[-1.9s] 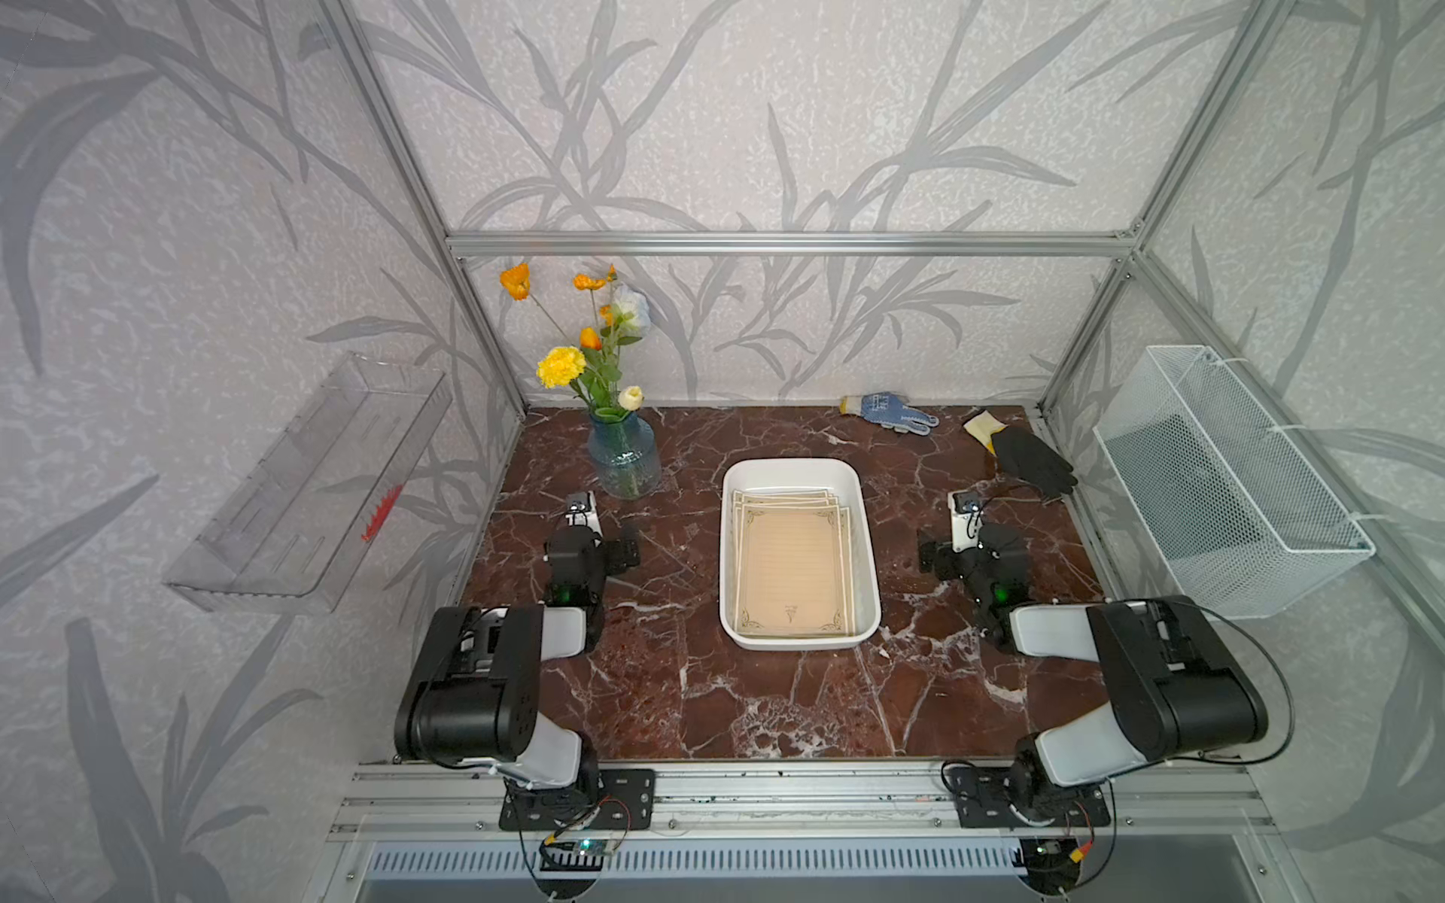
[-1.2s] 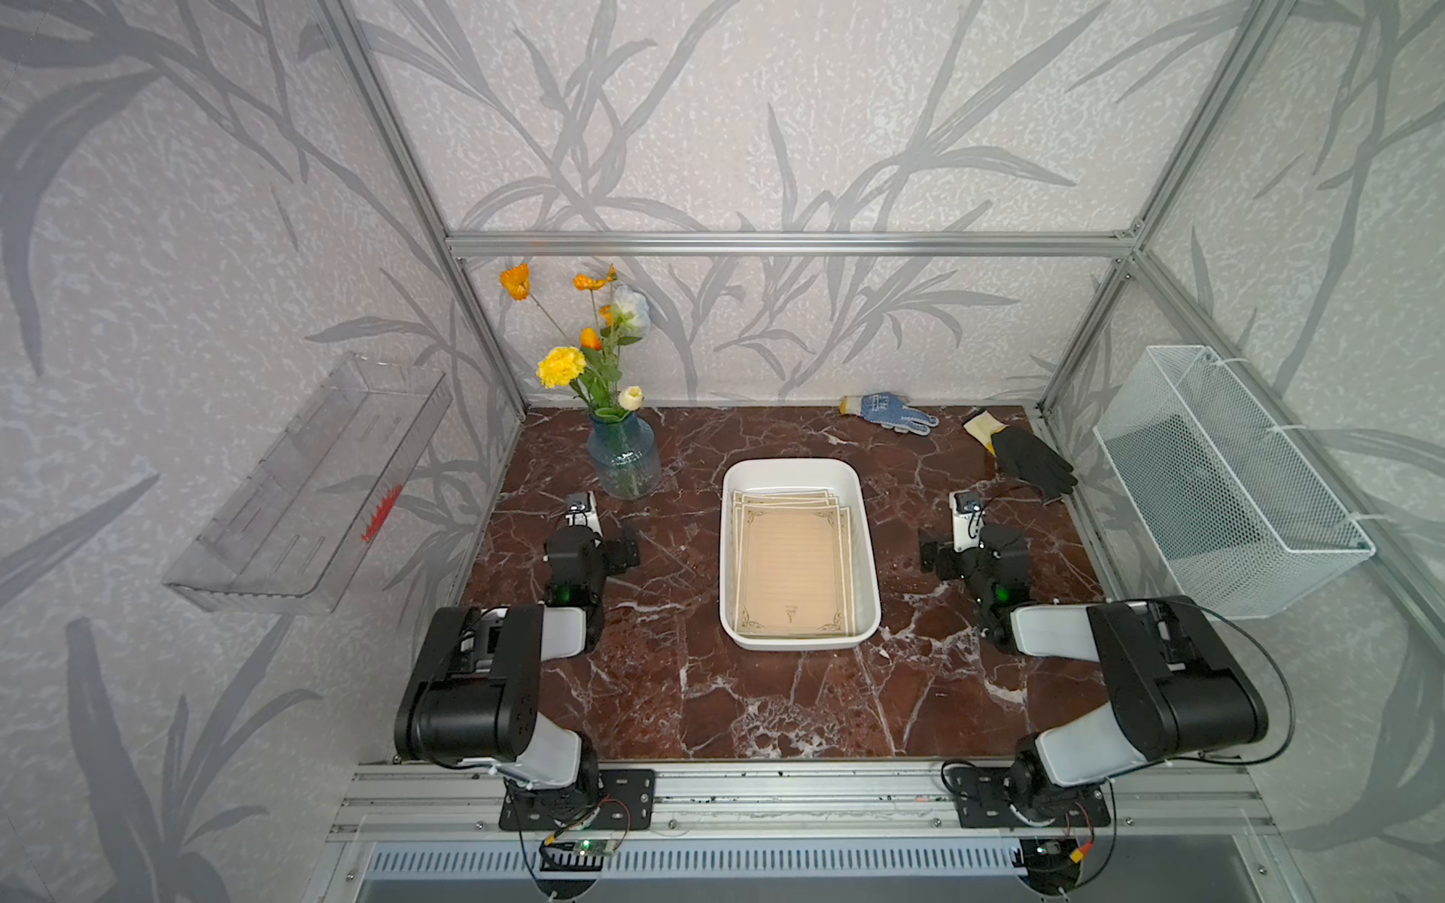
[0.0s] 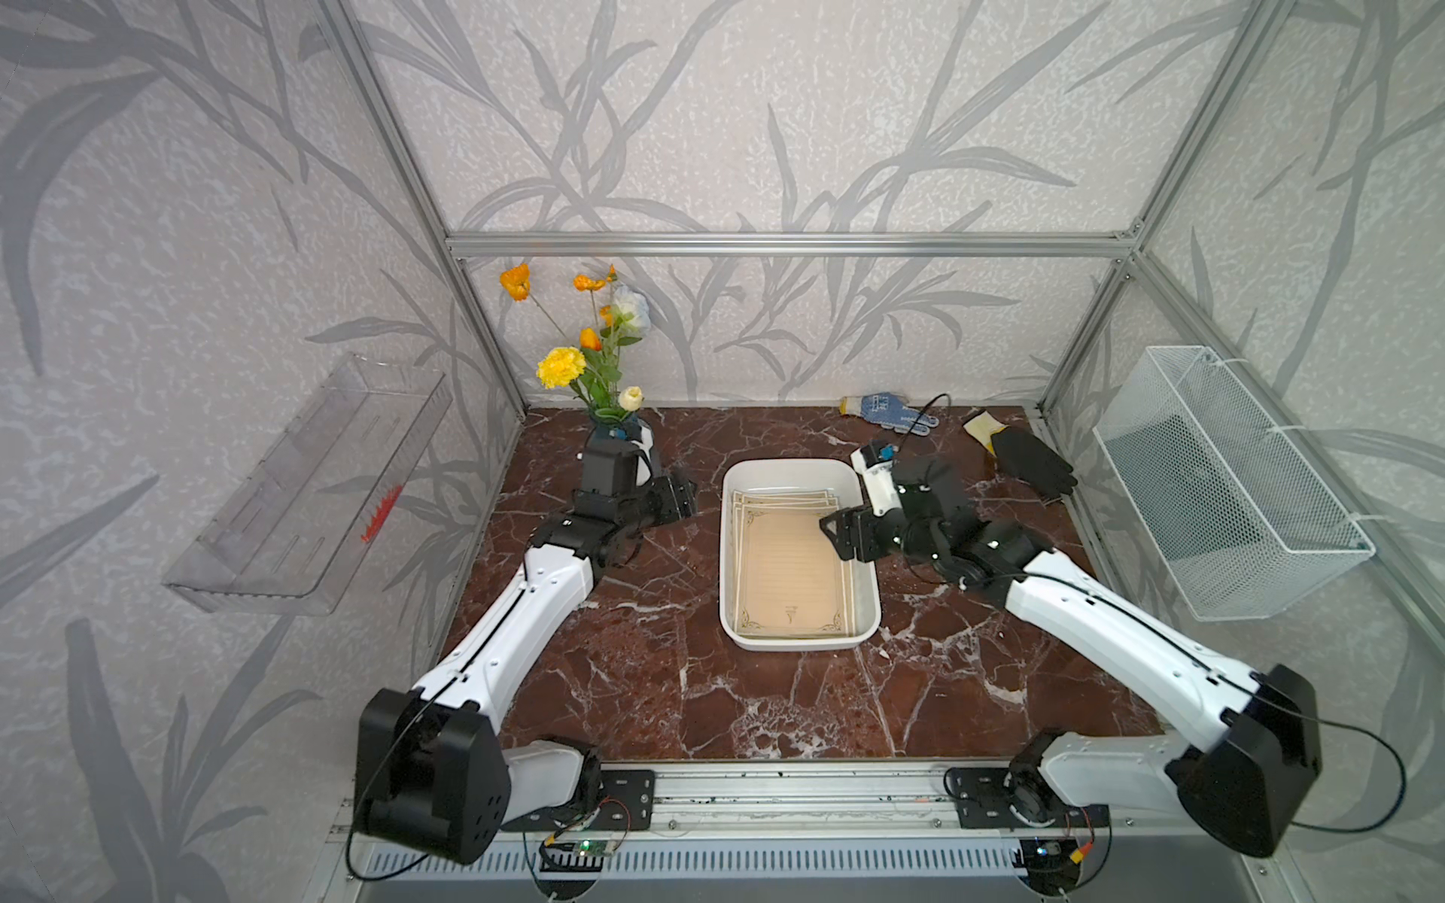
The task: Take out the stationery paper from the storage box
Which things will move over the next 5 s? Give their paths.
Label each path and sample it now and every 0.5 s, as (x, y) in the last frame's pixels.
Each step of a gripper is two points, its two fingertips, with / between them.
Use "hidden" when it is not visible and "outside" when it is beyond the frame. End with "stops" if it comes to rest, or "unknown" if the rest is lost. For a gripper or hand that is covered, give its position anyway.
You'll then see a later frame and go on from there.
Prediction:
robot's left gripper: (659, 494)/(697, 484) (696, 530)/(720, 521) (708, 535)/(717, 531) (728, 536)/(736, 533) (737, 538)/(743, 536) stops
robot's right gripper: (822, 521)/(860, 512) (807, 544)/(839, 541) (807, 547)/(839, 544) (818, 545)/(849, 542) (826, 547)/(856, 545) (821, 552)/(853, 551) (818, 552)/(850, 553) (816, 548)/(845, 552) stops

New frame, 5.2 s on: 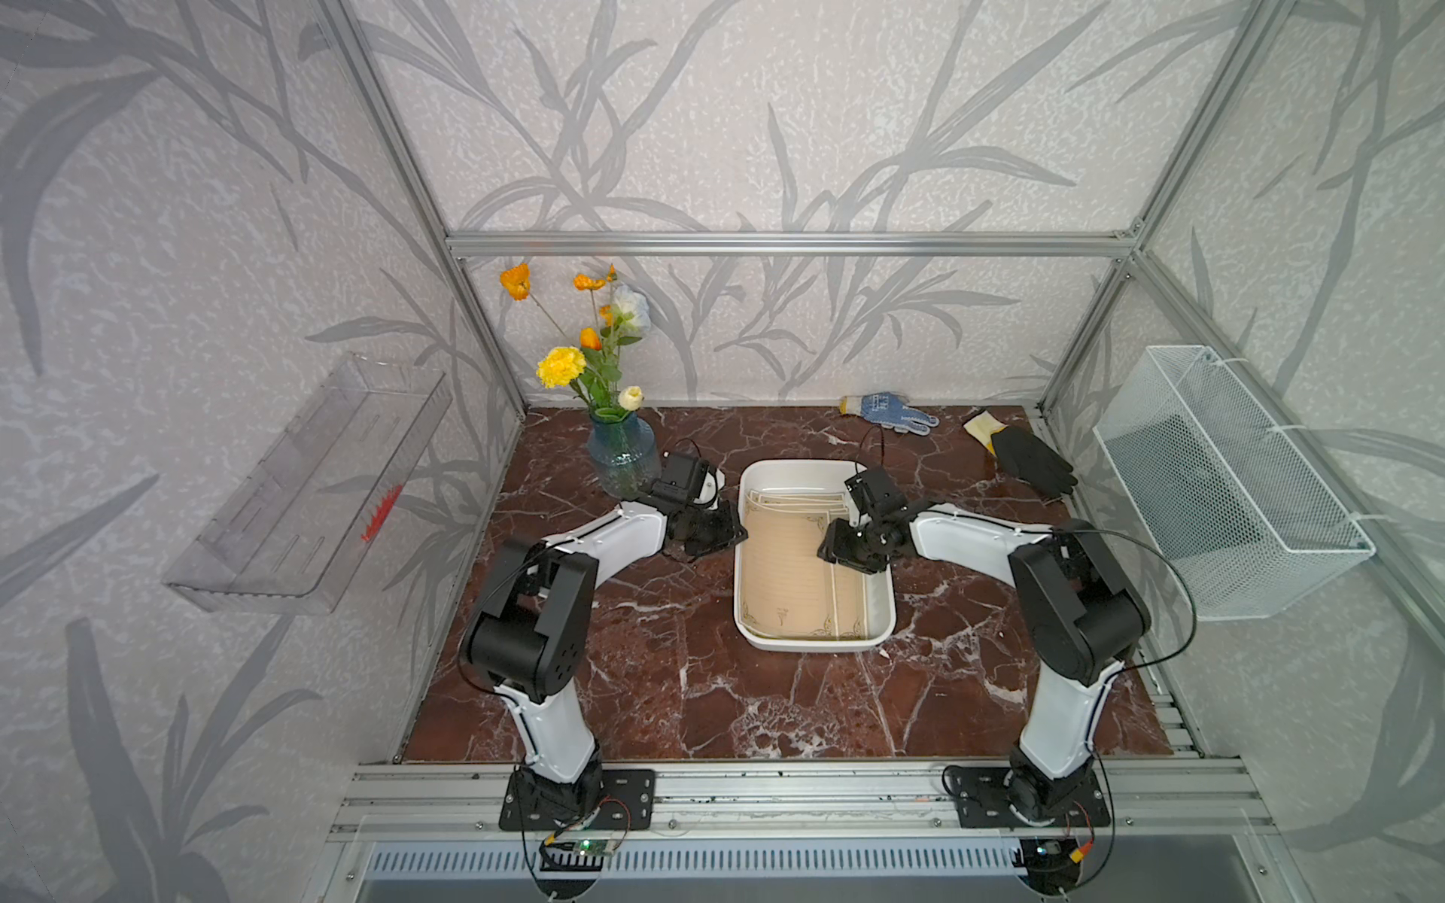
beige stationery sheet: (788, 569) (788, 569) (790, 567) (790, 567) (786, 567) (784, 567) (783, 567) (781, 567) (785, 561) (795, 526) (786, 492)
robot's left gripper: (743, 538)/(746, 536) (743, 538)/(746, 536) (744, 537)/(747, 536) (744, 537)/(747, 536) (745, 537)/(747, 536) (745, 537)/(748, 536) (746, 536)/(749, 535) (746, 537)/(749, 535) (739, 540)/(757, 534) (724, 500)/(748, 495) (719, 475)/(731, 467)
robot's right gripper: (817, 551)/(838, 558) (804, 545)/(822, 554) (808, 546)/(829, 555) (814, 542)/(838, 551) (803, 544)/(824, 554) (799, 546)/(808, 553) (794, 550)/(801, 555) (795, 557)/(800, 561) (802, 552)/(802, 552) (814, 510)/(814, 510) (814, 480)/(814, 480)

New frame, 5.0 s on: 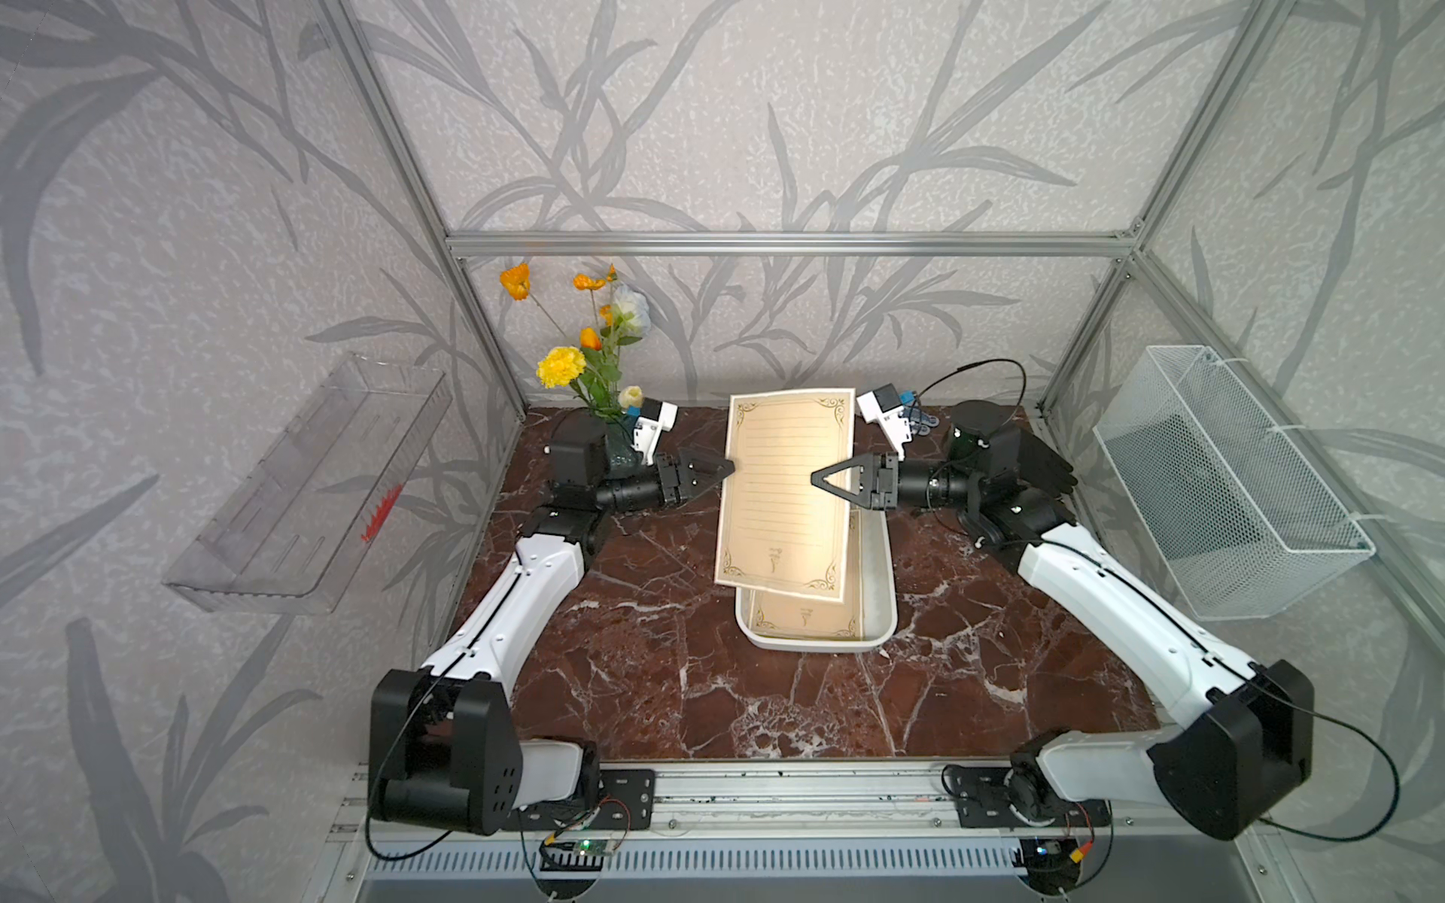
beige stationery sheet: (786, 492) (778, 495) (755, 508) (700, 526) (667, 558) (658, 570) (657, 570) (644, 574) (619, 582) stops
robot's left gripper: (719, 475)/(731, 467) (725, 473)/(729, 471) (718, 480)/(718, 480) (659, 503)/(660, 503) (629, 537)/(630, 537) (618, 548)/(622, 546) (609, 546)/(614, 544) (598, 520)/(604, 519) (589, 509)/(595, 508) (613, 500)/(623, 500) (697, 493)/(713, 496)
robot's right gripper: (814, 480)/(814, 480) (811, 484)/(811, 484) (793, 492)/(793, 492) (713, 527)/(713, 527) (683, 548)/(684, 548) (684, 559)/(685, 559) (682, 560)/(683, 560) (673, 560)/(682, 558) (678, 554)/(698, 547) (697, 520)/(718, 511) (809, 524)/(844, 512)

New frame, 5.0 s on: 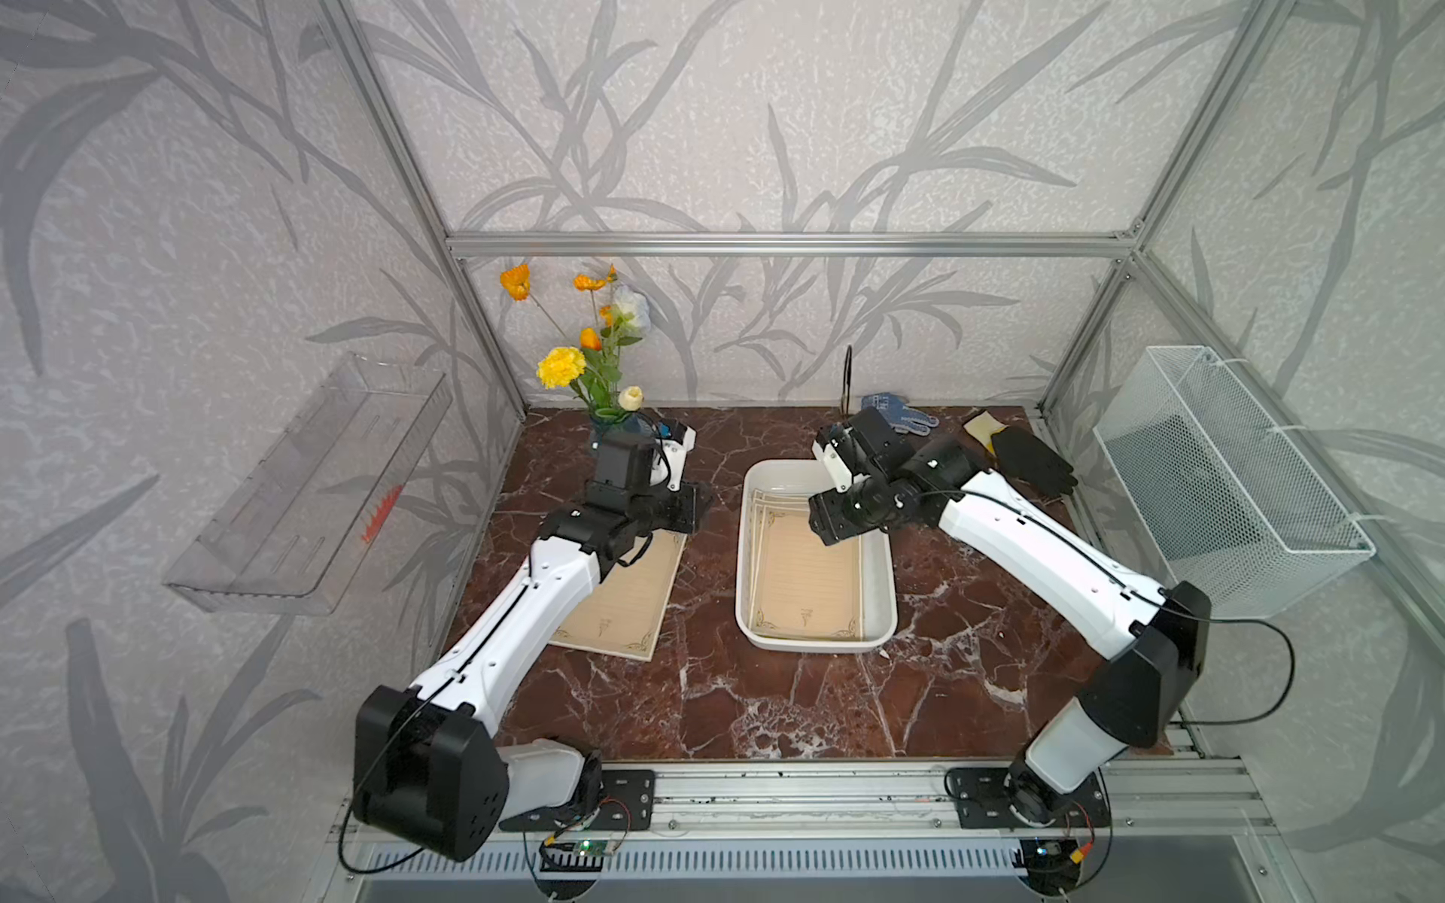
robot's left gripper: (697, 493)/(713, 496) (721, 521)/(739, 520) (730, 536)/(748, 533) (737, 543)/(747, 542) stops
robot's right gripper: (809, 524)/(844, 512) (831, 543)/(867, 535) (830, 561)/(864, 555) (831, 566)/(865, 561) (830, 565)/(864, 562) (826, 566)/(859, 564) (824, 573)/(856, 572) (826, 562)/(859, 563) stops

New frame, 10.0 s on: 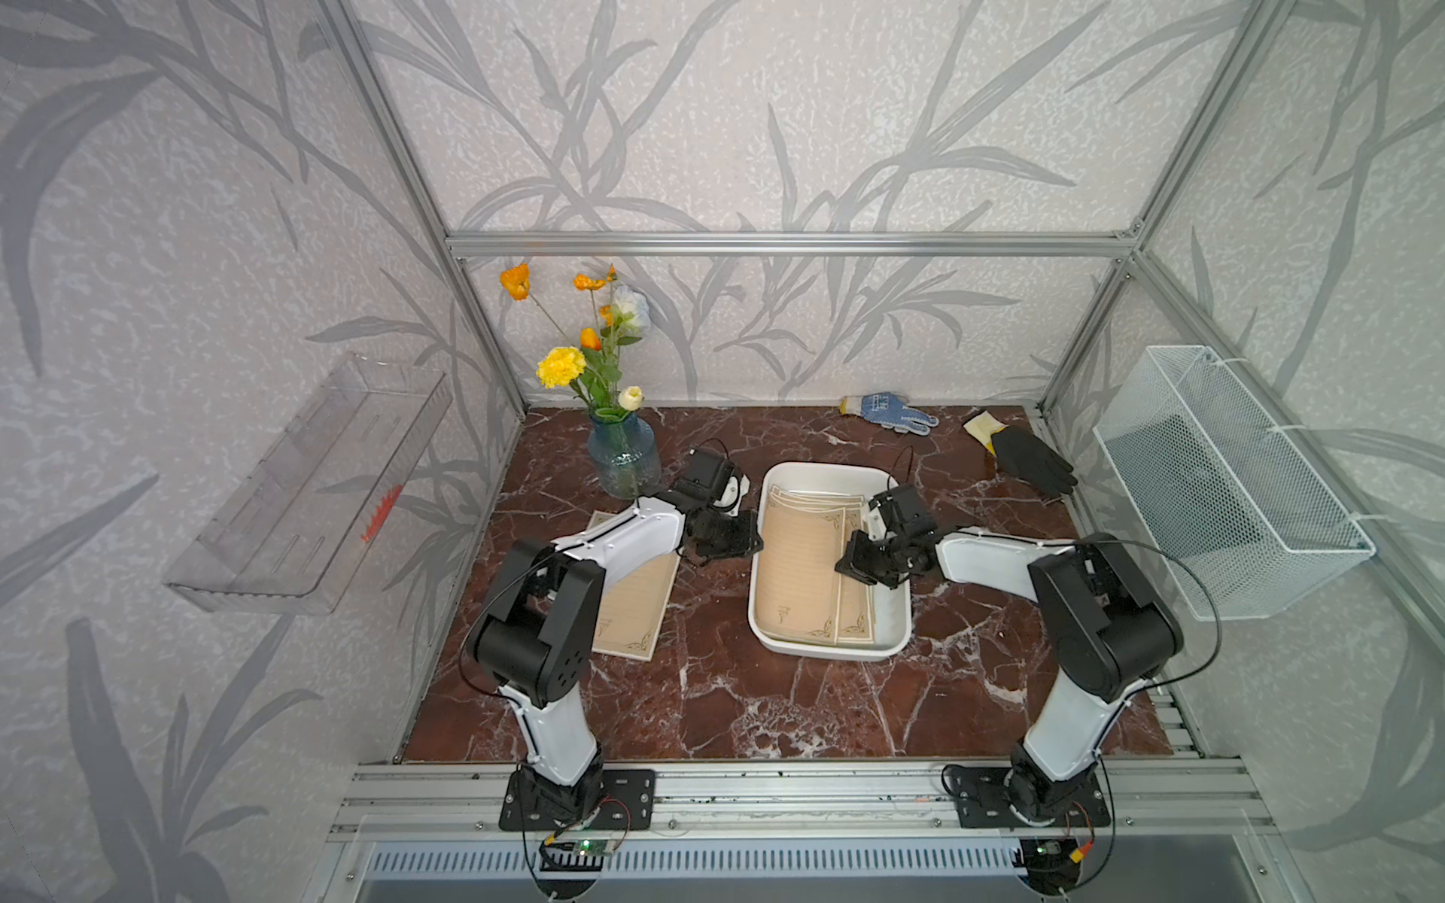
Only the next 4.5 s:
beige stationery sheet: (797, 571) (809, 544) (818, 503) (813, 488) (801, 479) (751, 492) (690, 530) (659, 567) (639, 587) (631, 587)
robot's left gripper: (750, 546)/(760, 545) (747, 517)/(766, 516) (747, 477)/(764, 476) (773, 480)/(778, 481) (758, 477)/(759, 477) (692, 484)/(693, 484) (646, 515)/(649, 514) (622, 557)/(625, 556) (598, 569)/(604, 567) (586, 560)/(594, 558)
robot's right gripper: (835, 565)/(835, 565) (840, 532)/(840, 532) (850, 496)/(850, 496) (856, 490)/(856, 490) (867, 485)/(867, 485) (796, 513)/(796, 513) (731, 521)/(731, 521) (688, 549)/(688, 549) (677, 570)/(677, 570) (675, 578)/(675, 578)

